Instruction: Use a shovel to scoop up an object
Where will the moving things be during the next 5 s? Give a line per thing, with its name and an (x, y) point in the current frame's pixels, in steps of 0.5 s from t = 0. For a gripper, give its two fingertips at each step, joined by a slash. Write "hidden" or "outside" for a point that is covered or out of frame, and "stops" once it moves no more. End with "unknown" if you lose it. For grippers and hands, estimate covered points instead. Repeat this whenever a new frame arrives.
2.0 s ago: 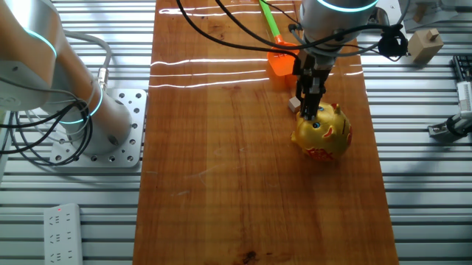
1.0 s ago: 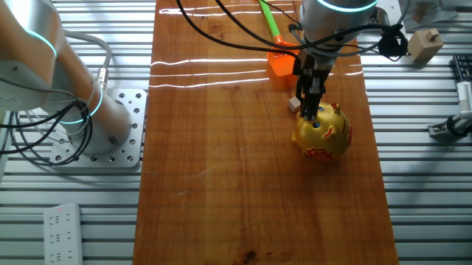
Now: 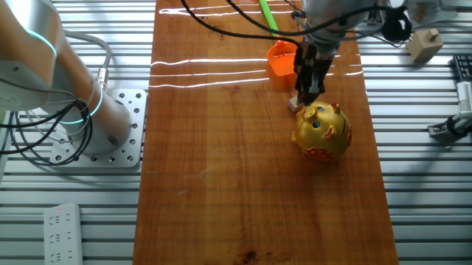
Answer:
gripper: (300, 86)/(301, 102) (298, 92)/(298, 93) (297, 89)/(297, 89) (296, 86)/(296, 86) (296, 86)/(296, 86) (296, 85)/(296, 85) (295, 85)/(295, 85) stops

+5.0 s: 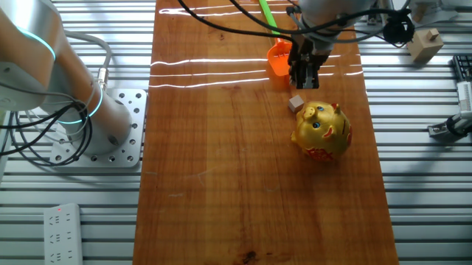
gripper: (294, 82)/(294, 82) (294, 81)/(294, 81) (304, 73)/(304, 73) (308, 67)/(308, 67) (316, 58)/(316, 58) stops

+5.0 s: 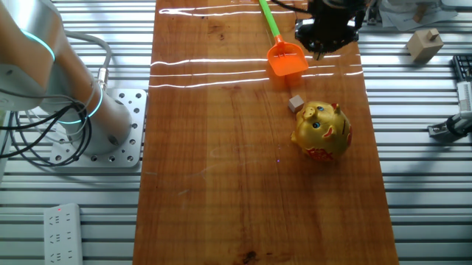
gripper: (317, 56)/(317, 56) (316, 47)/(316, 47) (311, 17)/(311, 17) outside outside (269, 10)/(269, 10) (268, 14)/(268, 14) (268, 15)/(268, 15) (268, 18)/(268, 18) (268, 21)/(268, 21) (269, 23)/(270, 22)

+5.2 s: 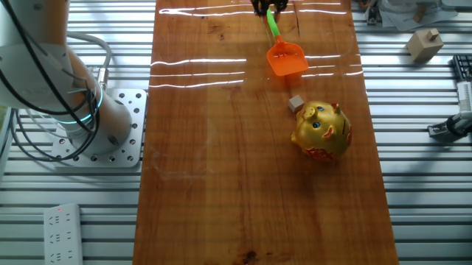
orange toy shovel with green handle: (281, 43) (281, 43) (281, 43) (281, 43) (281, 43) (281, 43) (280, 42) (281, 30) (281, 30) (282, 33) (282, 36)
gripper: (268, 24)/(273, 23) (266, 29)/(284, 25) (268, 32)/(287, 27) (267, 37)/(286, 32) (267, 39)/(286, 34) (270, 38)/(283, 36) (274, 38)/(279, 37) (276, 24)/(281, 23) (276, 22)/(281, 21) (275, 22)/(280, 21) (274, 28)/(279, 26)

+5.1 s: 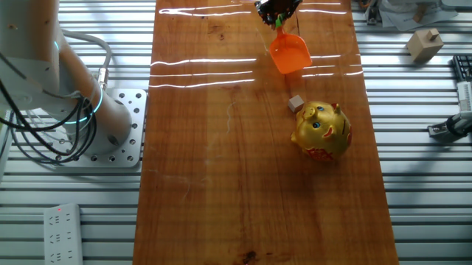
orange toy shovel with green handle: (282, 37) (278, 41) (272, 46) (268, 48) (268, 49) (268, 50) (270, 50) (271, 50) (275, 55) (277, 59) (278, 60)
gripper: (274, 28)/(278, 26) (270, 32)/(275, 31) (263, 37)/(268, 35) (260, 38)/(265, 36) (260, 39)/(264, 37) (260, 38)/(265, 37) (261, 36)/(266, 34) (263, 36)/(268, 34) (265, 40)/(270, 39) (267, 44)/(272, 42) (268, 44)/(273, 43)

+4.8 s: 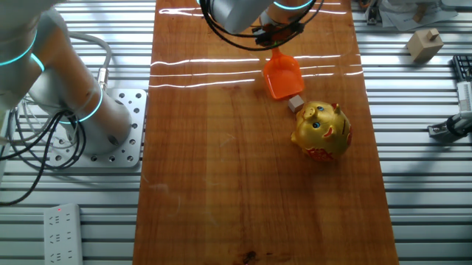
orange toy shovel with green handle: (278, 60) (278, 60) (279, 60) (279, 61) (280, 64) (281, 68) (283, 71) (284, 73) (286, 76) (286, 79) (288, 82)
small wooden cube: (296, 104) (296, 104) (296, 104) (296, 104) (296, 104) (297, 106) (298, 108) (300, 110) (302, 114) (303, 116) hidden
gripper: (268, 45)/(273, 43) (268, 45)/(273, 43) (269, 46)/(273, 44) (269, 46)/(274, 45) (270, 49)/(275, 47) (271, 52)/(276, 50) (271, 55)/(276, 53) (273, 57)/(278, 56) (274, 59)/(279, 58) (275, 62)/(280, 60) (275, 65)/(280, 63)

